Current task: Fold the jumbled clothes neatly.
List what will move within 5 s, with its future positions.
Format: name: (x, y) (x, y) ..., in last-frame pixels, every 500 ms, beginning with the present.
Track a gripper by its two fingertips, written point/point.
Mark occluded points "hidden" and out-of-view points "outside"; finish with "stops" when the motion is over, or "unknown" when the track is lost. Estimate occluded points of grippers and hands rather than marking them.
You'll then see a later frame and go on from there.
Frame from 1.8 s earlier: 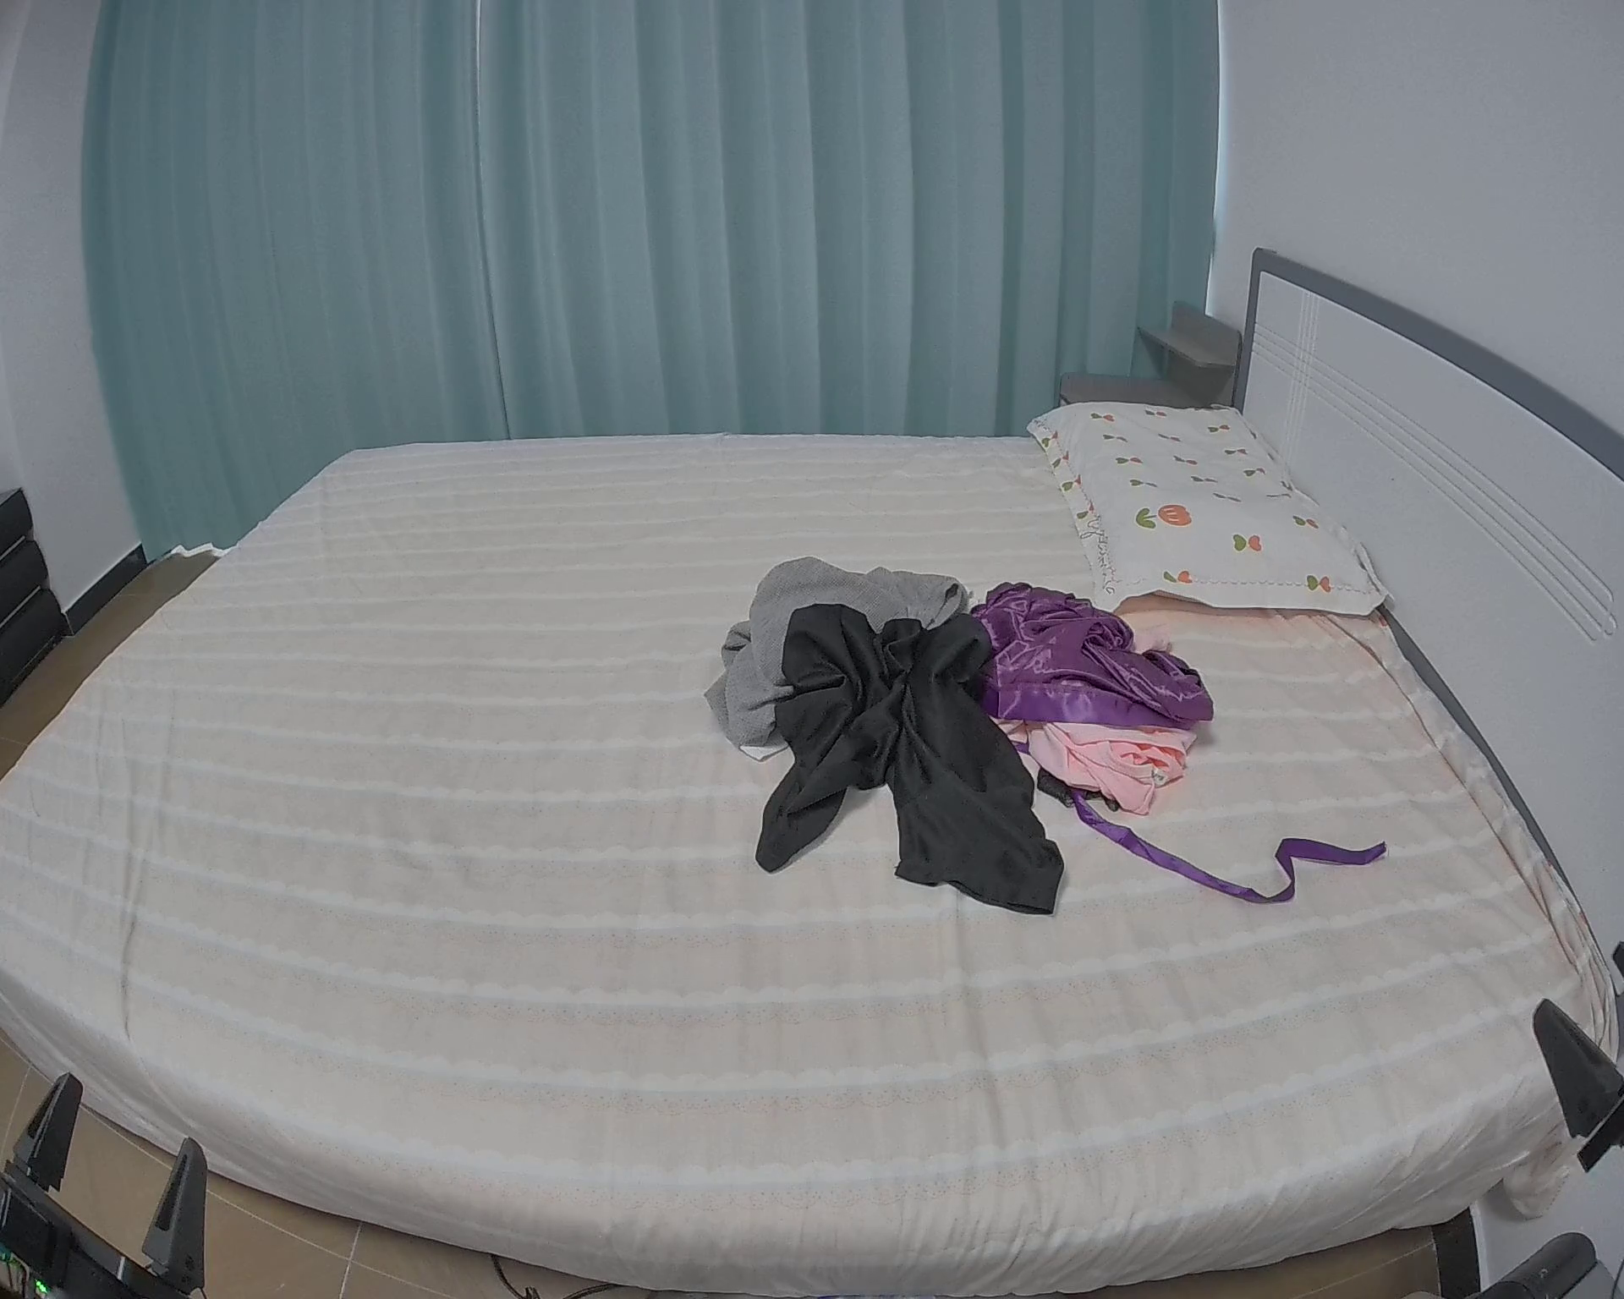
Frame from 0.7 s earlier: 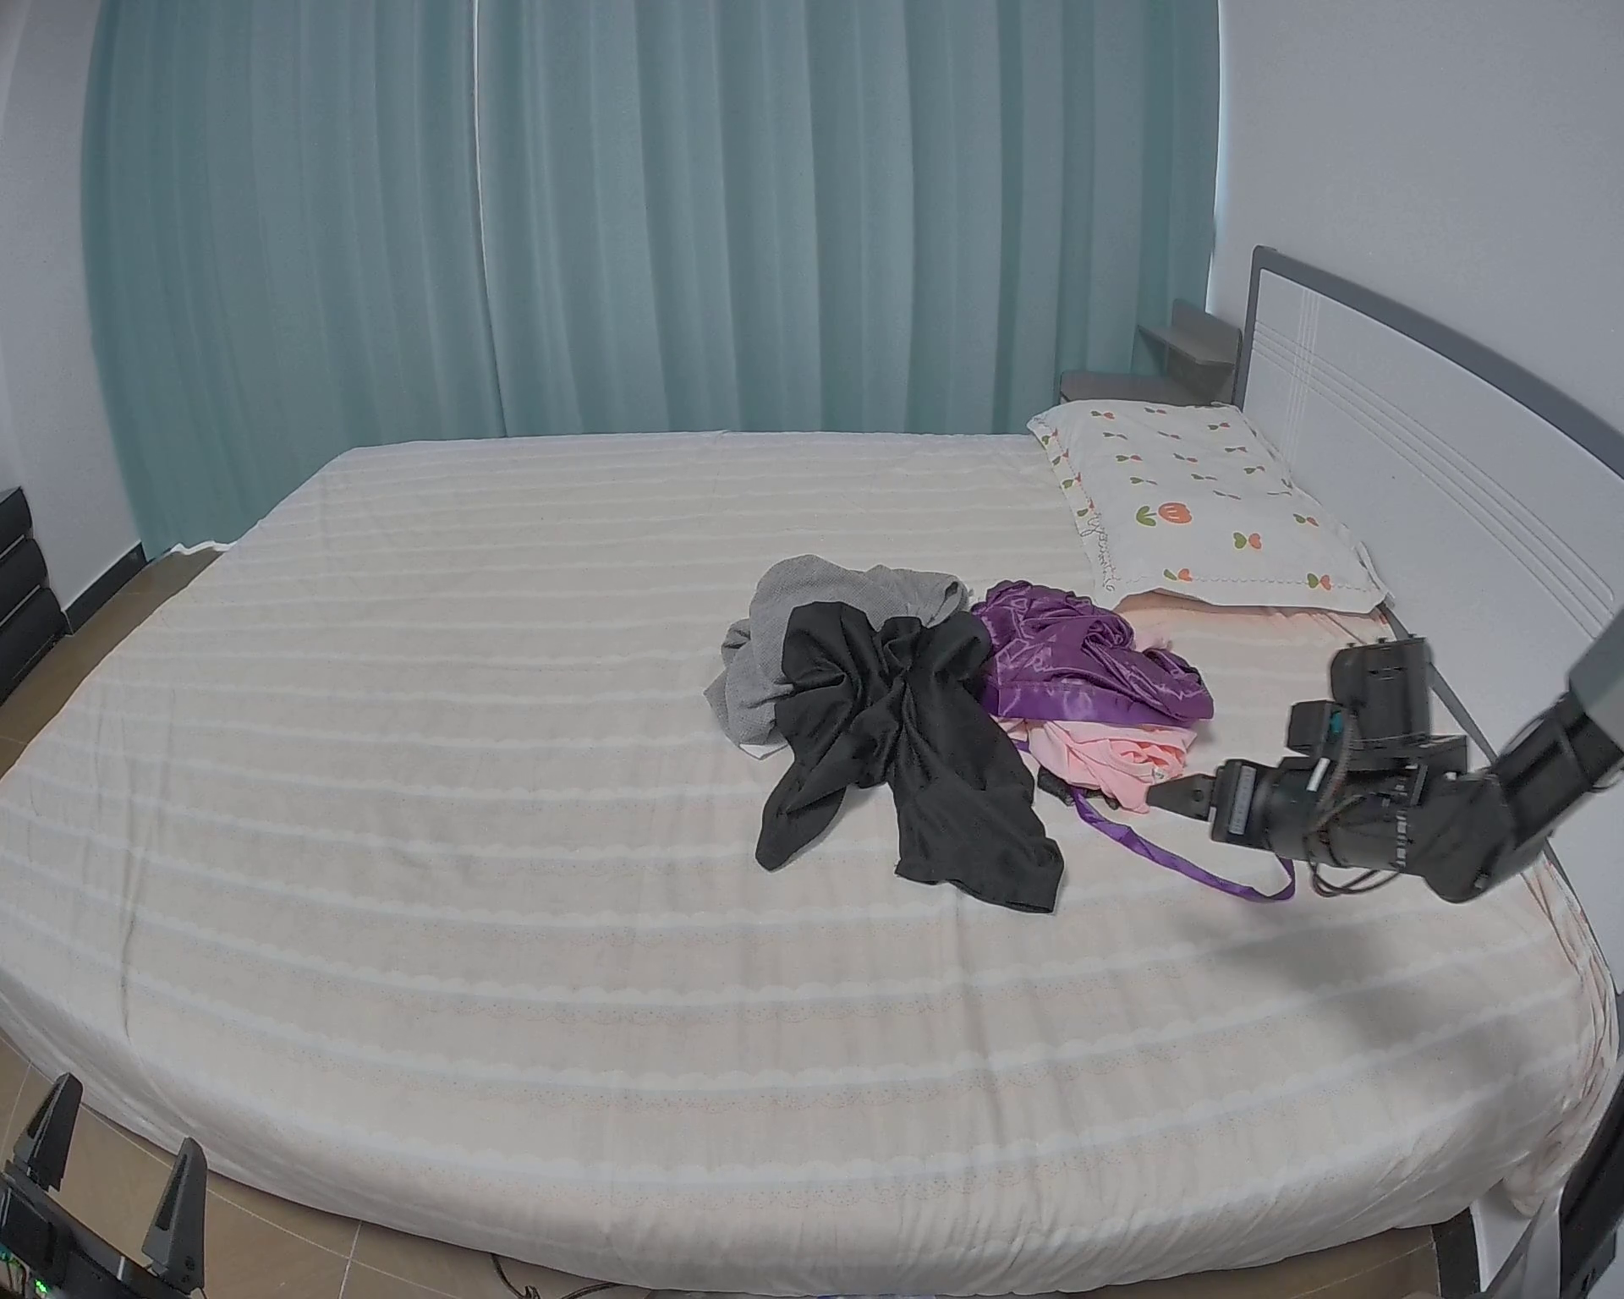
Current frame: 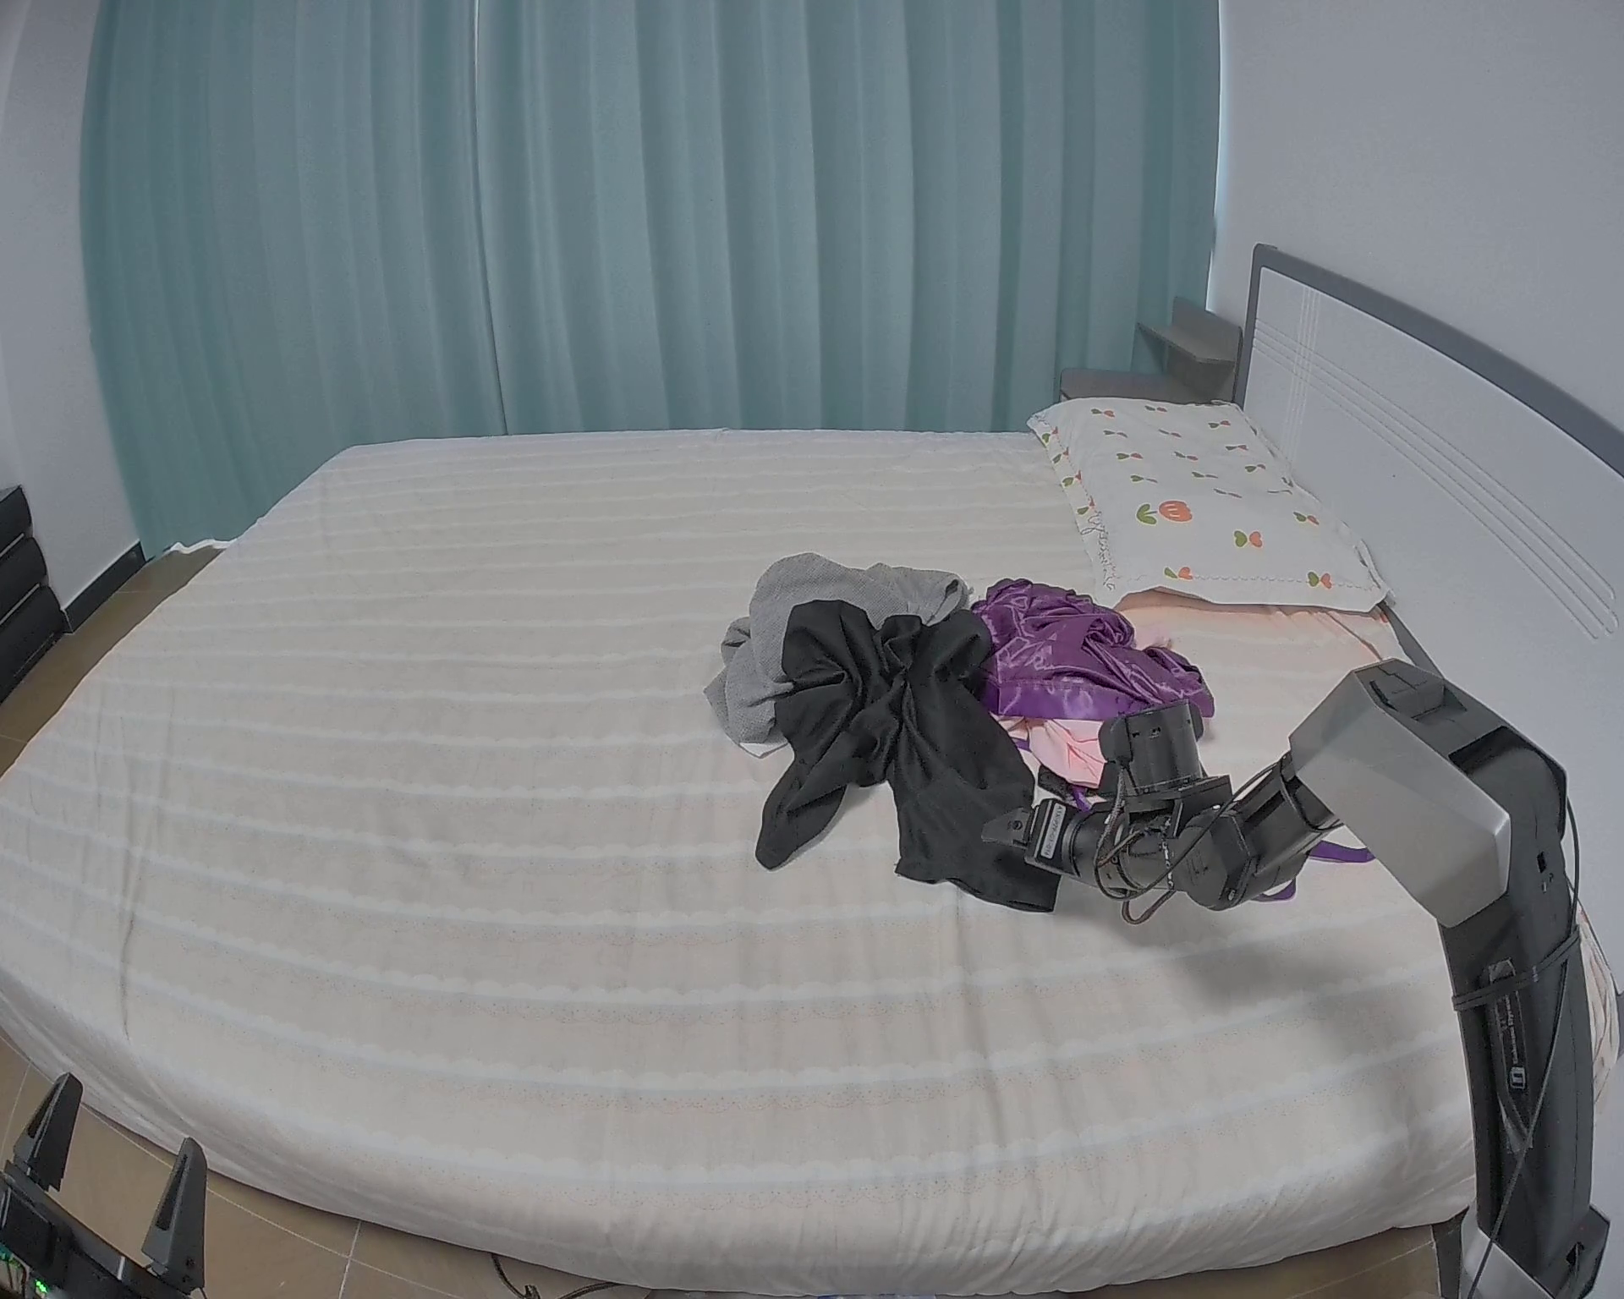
black T-shirt: (913, 746) (912, 745) (911, 743) (915, 749) (948, 772) (980, 789) (995, 794) (1000, 799) (1008, 797) (1010, 792) (1012, 775)
robot's left gripper: (80, 1081)/(194, 1144) (80, 1081)/(194, 1144) (80, 1081)/(194, 1144) (80, 1081)/(194, 1144) (81, 1081)/(199, 1148) outside/(81, 1064) (202, 1023)/(304, 1102) (371, 995)/(477, 1044) (534, 932)/(651, 954) (674, 937)/(787, 960) (731, 912)/(839, 936)
robot's right gripper: (992, 834)/(1076, 866) (981, 852)/(1019, 865) (1000, 860)/(1005, 863) (1020, 824)/(1026, 827) (1056, 626)/(1061, 631) (1098, 558)/(1101, 564) (1099, 570)/(1103, 577) (1111, 578)/(1114, 585) (1128, 571)/(1132, 577) (1129, 558)/(1133, 564) (1128, 528)/(1132, 534)

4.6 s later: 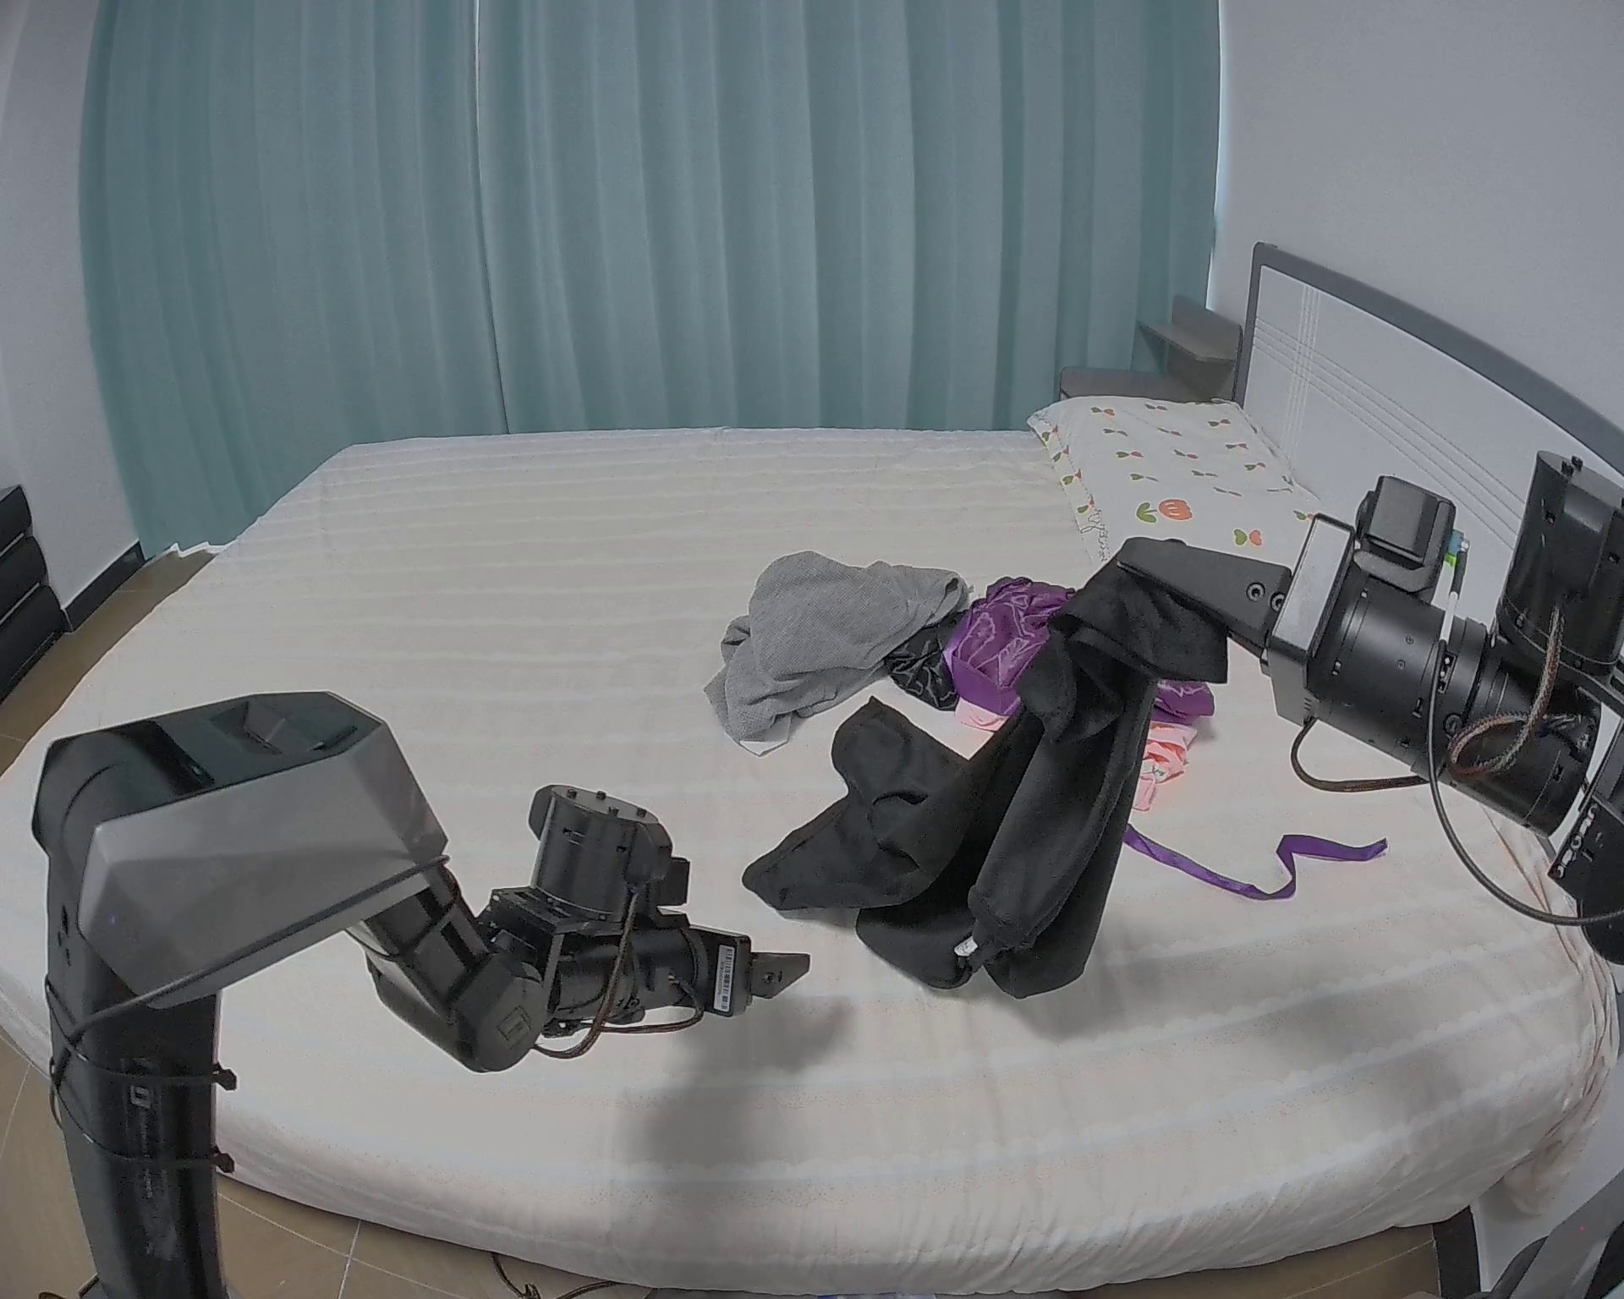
black T-shirt: (1010, 789) (1012, 771) (1007, 787) (1002, 792) (990, 726) (931, 769) (898, 812) (866, 855) (850, 864) (854, 856) (883, 852)
robot's left gripper: (689, 937)/(800, 960) (744, 907)/(852, 931) (797, 890)/(832, 897) (748, 877)/(754, 877) (627, 695)/(633, 692) (538, 655)/(544, 650) (584, 837)/(590, 833) (590, 881)/(595, 876) (589, 882)/(594, 877) (563, 840)/(568, 835) (557, 822)/(562, 817)
robot's right gripper: (1128, 554)/(1131, 560) (1129, 527)/(1132, 533) (1124, 547)/(1127, 553) (1118, 570)/(1122, 576) (1150, 412)/(1154, 418) (1130, 513)/(1135, 518) (1044, 704)/(1049, 708) (1049, 730)/(1054, 734) (1052, 729)/(1057, 733) stops

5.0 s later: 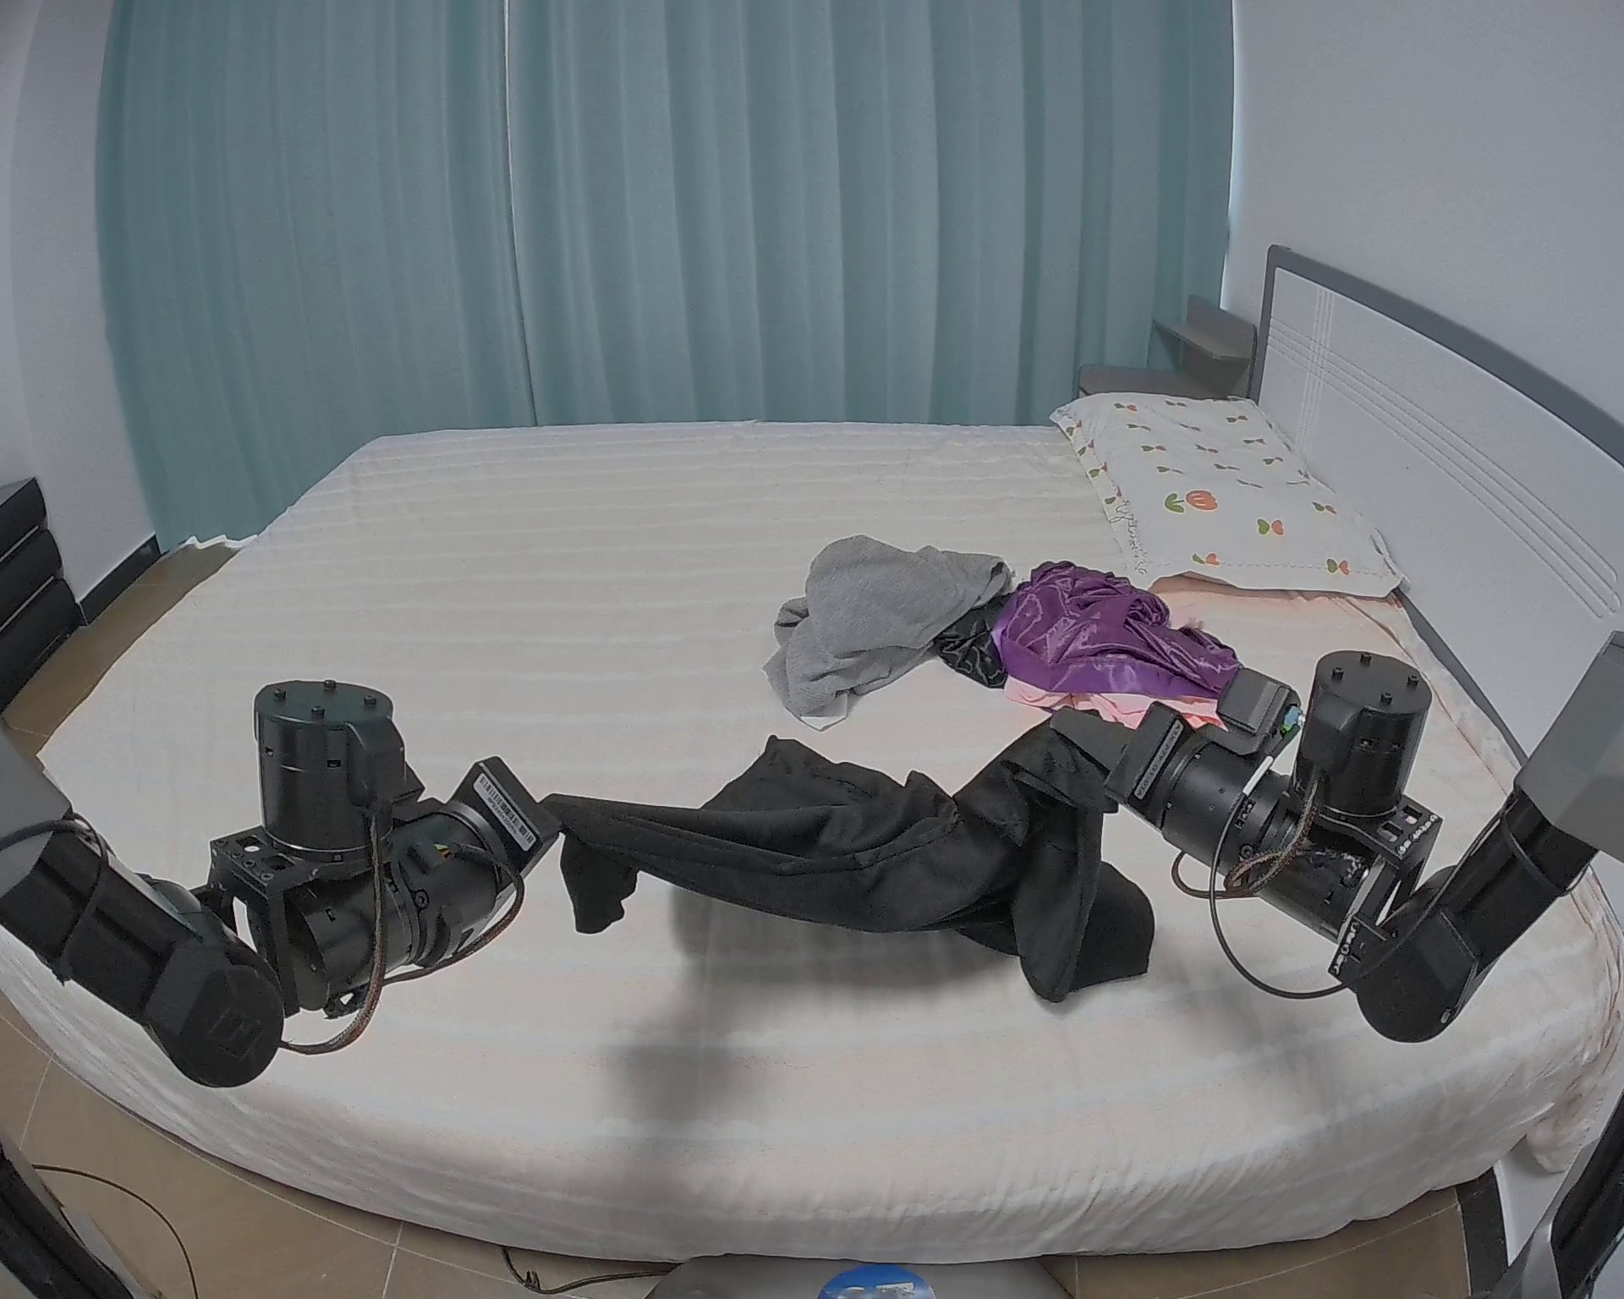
black T-shirt: (883, 852) (926, 863) (944, 870) (951, 879) (957, 885) (952, 879) (896, 777) (857, 735) (849, 817) (848, 936) (848, 969)
robot's left gripper: (557, 822)/(562, 817) (550, 810)/(555, 805) (547, 809)/(551, 803) (550, 811)/(554, 806) (544, 834)/(549, 829) (509, 857)/(514, 851) (407, 745)/(412, 739) (423, 483)/(428, 474) (536, 547)/(541, 541) (594, 709)/(598, 704) (588, 832)/(664, 761)
robot's right gripper: (1061, 722)/(1066, 726) (1073, 709)/(1077, 713) (1075, 709)/(1080, 713) (1068, 702)/(1072, 706) (1082, 722)/(1087, 726) (1145, 704)/(1149, 708) (1290, 496)/(1293, 504) (1275, 305)/(1279, 313) (1148, 421)/(1153, 426) (1079, 615)/(1085, 618) (1028, 709)/(1098, 744)

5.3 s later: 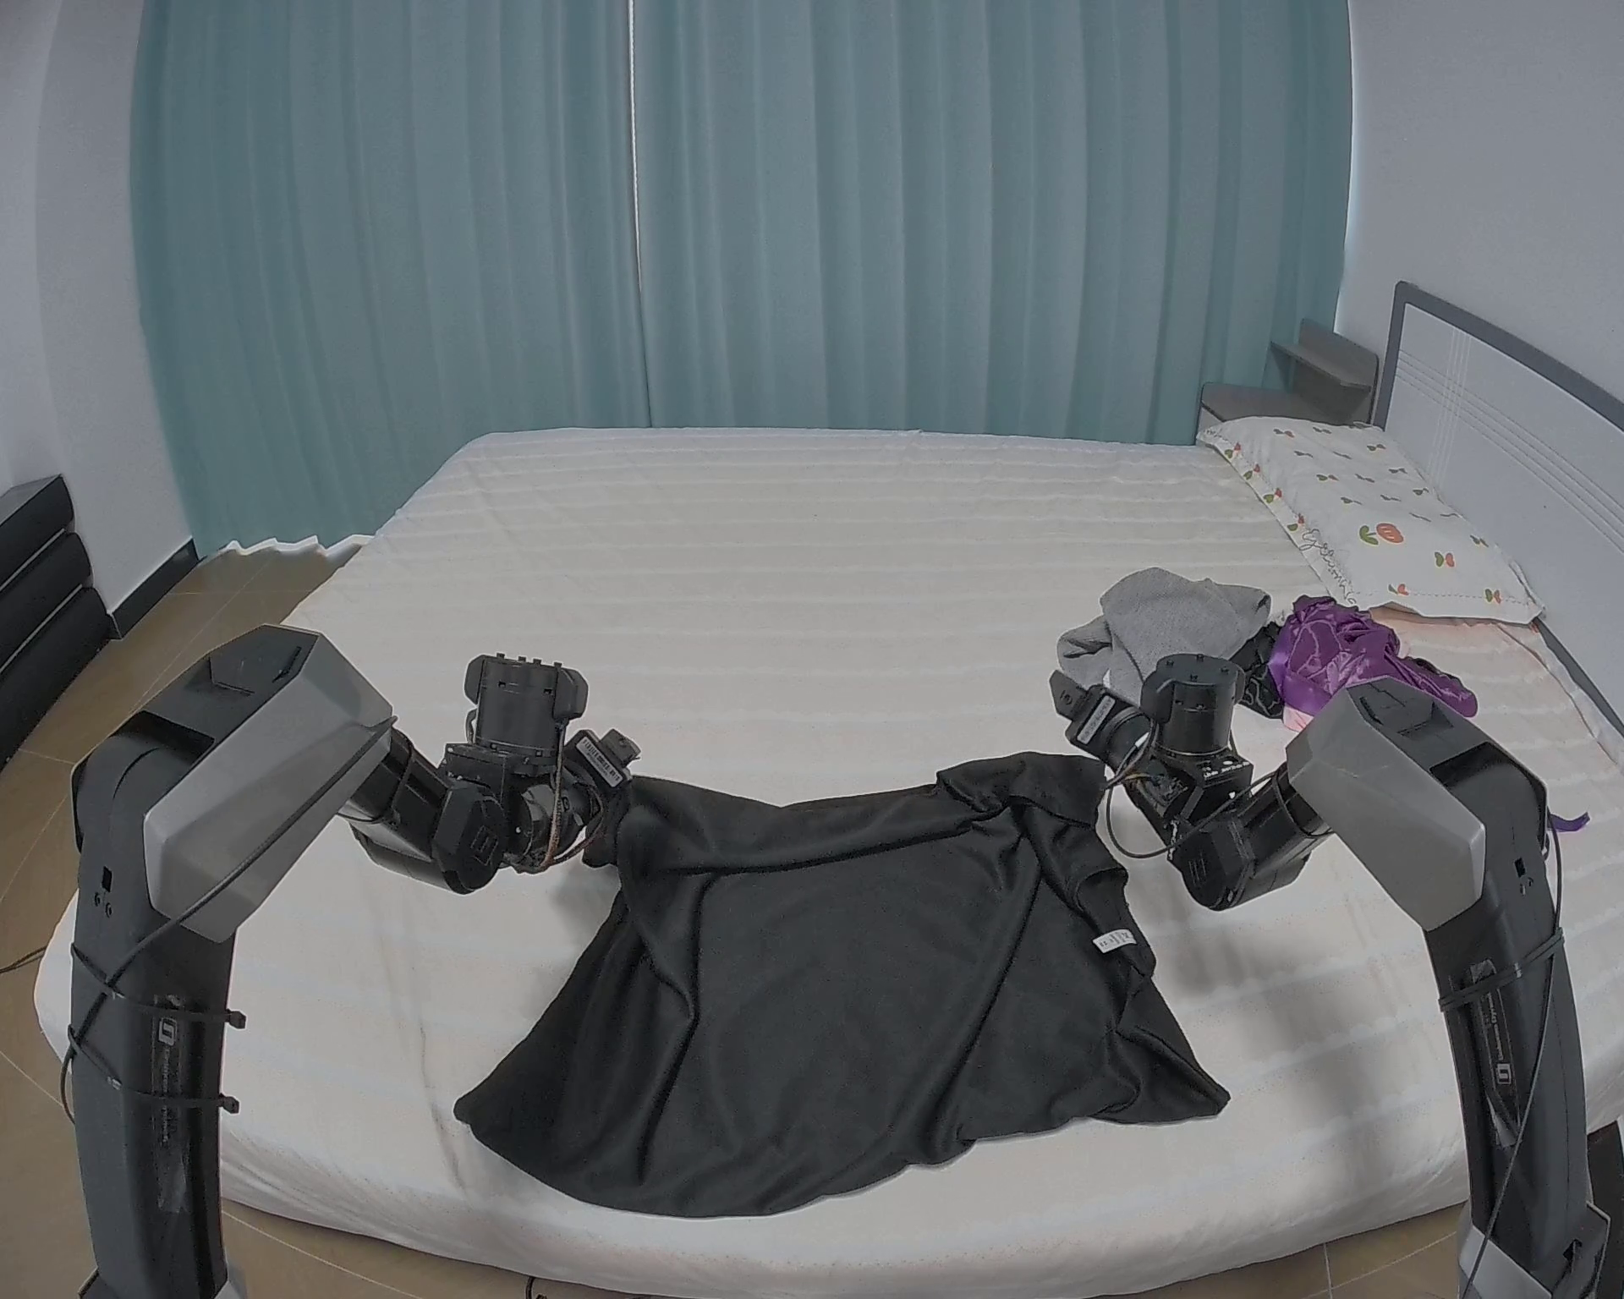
black T-shirt: (848, 979) (848, 979) (848, 979) (848, 972) (850, 940) (850, 926) (850, 926) (850, 926) (849, 926) (846, 921) (848, 912)
robot's left gripper: (557, 830)/(632, 757) (530, 881)/(601, 805) (494, 968)/(562, 881) (486, 1035)/(551, 945) (479, 1064)/(548, 977) (456, 1083)/(538, 1013) (462, 1069)/(547, 1005) (493, 1065)/(526, 1043) (488, 1049)/(493, 1046) (472, 1034)/(477, 1030) (471, 1033)/(475, 1029)
robot's right gripper: (1061, 680)/(1139, 725) (1071, 739)/(1145, 785) (1076, 817)/(1151, 863) (1110, 909)/(1177, 960) (1123, 943)/(1188, 996) (1122, 957)/(1187, 1008) (1121, 962)/(1187, 1011) (1120, 971)/(1188, 1017) (1145, 981)/(1222, 1013) (1112, 972)/(1194, 996) (1164, 958)/(1170, 959)

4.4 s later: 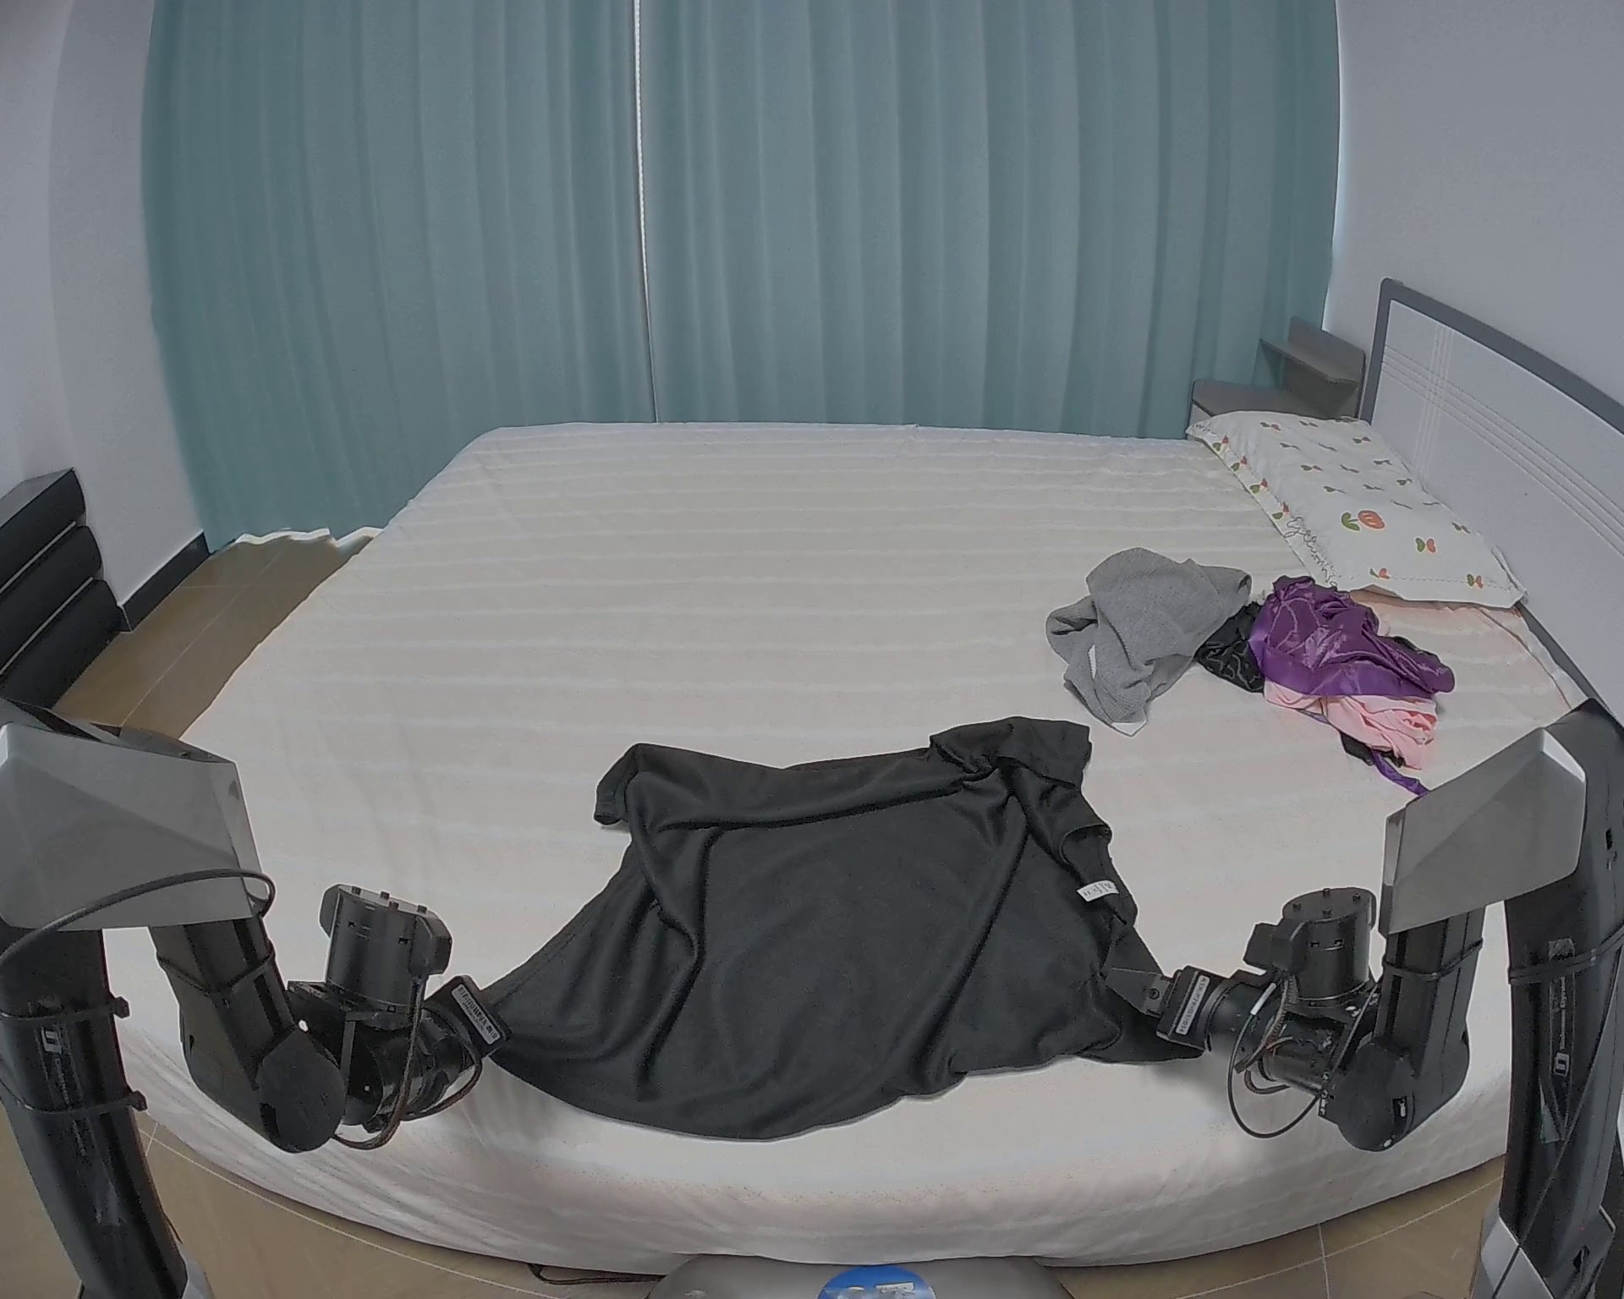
black T-shirt: (845, 923) (848, 914) (850, 904) (848, 893) (827, 880) (827, 883) (827, 883) (827, 883) (838, 892) (849, 911) (860, 944)
robot's left gripper: (473, 1035)/(478, 1031) (471, 1033)/(475, 1029) (469, 1029)/(474, 1026) (460, 1005)/(464, 1001) (459, 1004)/(464, 1000) (460, 1010)/(465, 1006) (460, 1012)/(464, 1008) (461, 1014)/(465, 1010) (460, 1014)/(465, 1011) (440, 1034)/(445, 1031) (410, 1112)/(416, 1111)
robot's right gripper: (1117, 976)/(1197, 1002) (1156, 968)/(1161, 969) (1217, 891)/(1222, 893) (1195, 810)/(1200, 813) (1139, 761)/(1144, 764) (1105, 772)/(1177, 814) (1113, 873)/(1186, 914) (1074, 890)/(1138, 921) (1129, 922)/(1134, 924) (1210, 943)/(1214, 946) (1242, 1010)/(1246, 1012)

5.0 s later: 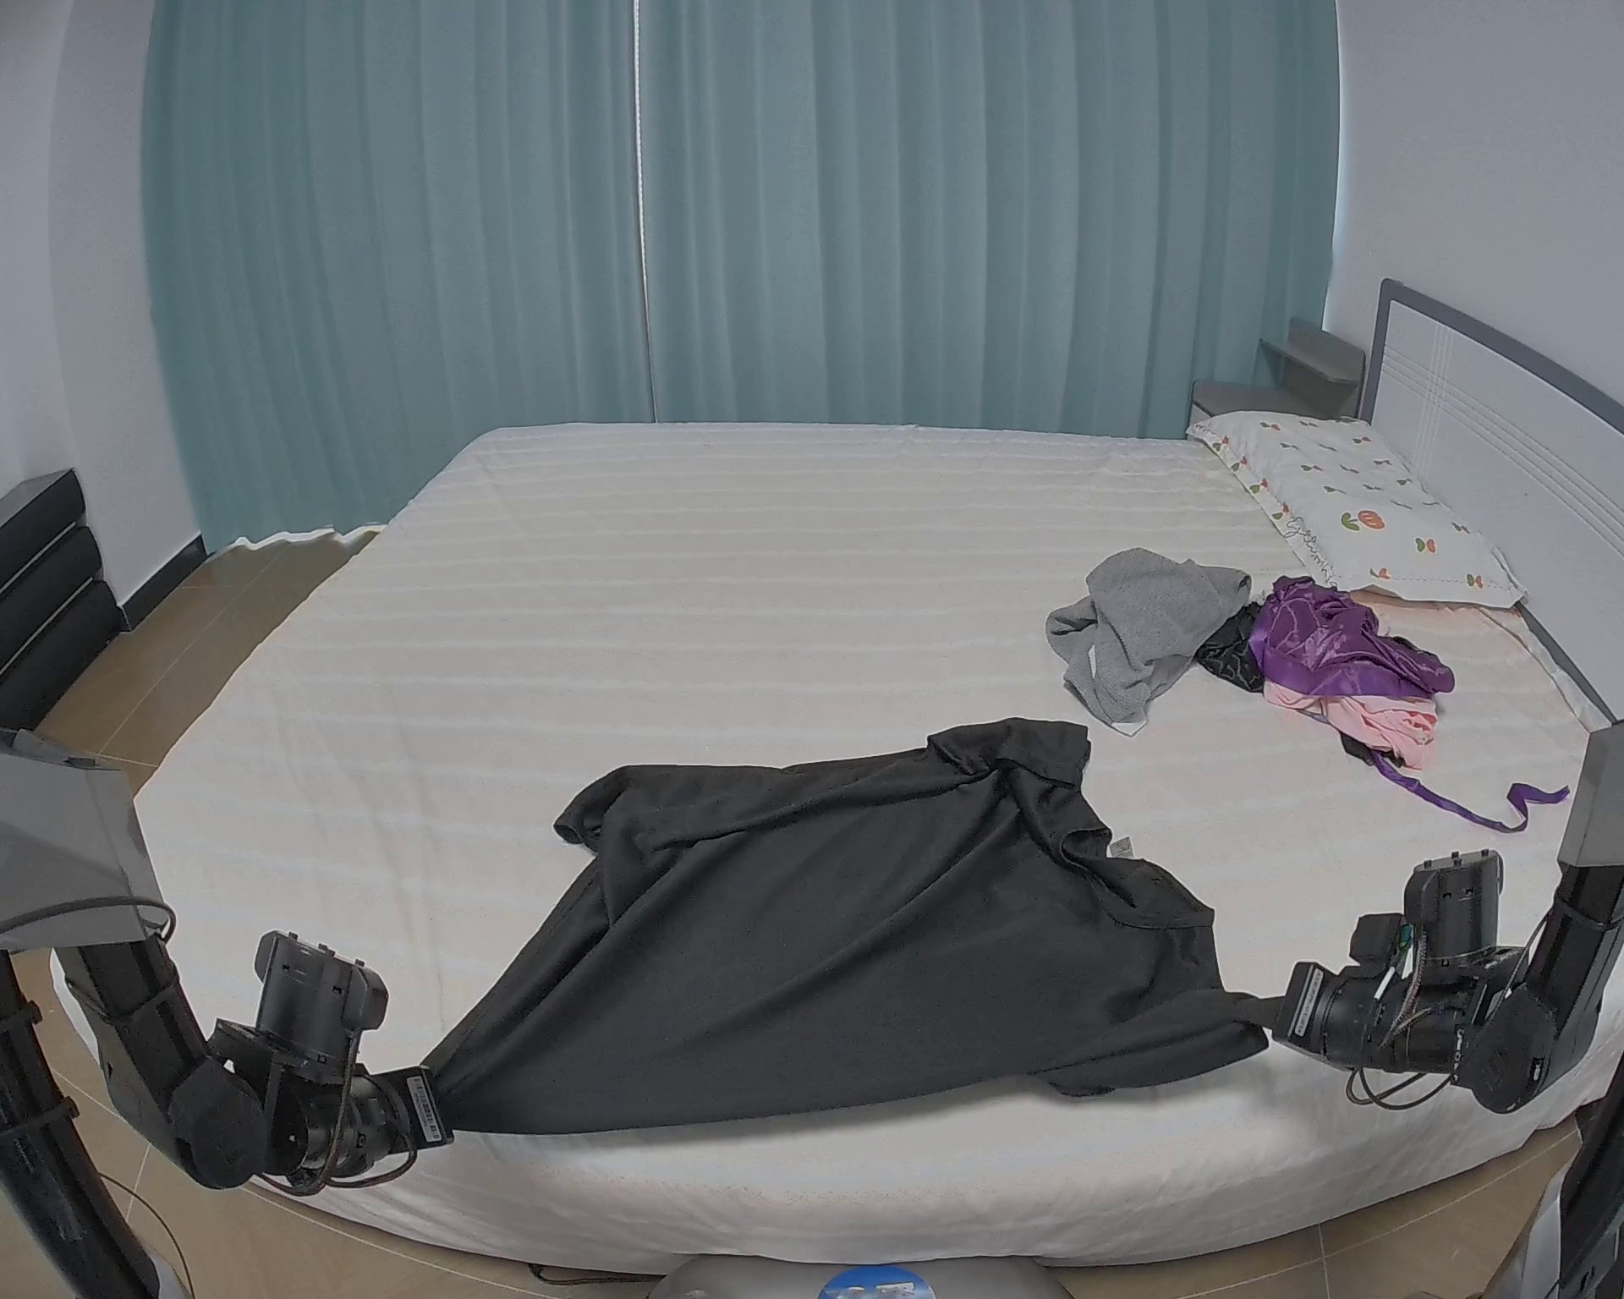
black T-shirt: (860, 944) (860, 962) (860, 979) (860, 979) (860, 979) (878, 982) (886, 987) (886, 1000) (886, 1021) stops
robot's left gripper: (410, 1112)/(416, 1111) (424, 1153)/(431, 1152) (381, 1149)/(497, 1138) (366, 1080)/(472, 1048) (362, 1049)/(463, 1008) (364, 1047)/(465, 1005) (369, 1044)/(467, 995) (373, 1043)/(471, 993) (400, 1022)/(494, 969) (438, 928)/(528, 872) (492, 862)/(571, 801)
robot's right gripper: (1242, 1010)/(1246, 1012) (1236, 1080)/(1240, 1081) (1182, 1038)/(1258, 1063) (1191, 956)/(1248, 1015) (1193, 949)/(1244, 1016) (1200, 935)/(1248, 1003) (1200, 939)/(1249, 1006) (1197, 946)/(1247, 1013) (1194, 948)/(1245, 1014) (1183, 954)/(1235, 1018) (1174, 962)/(1226, 1025)

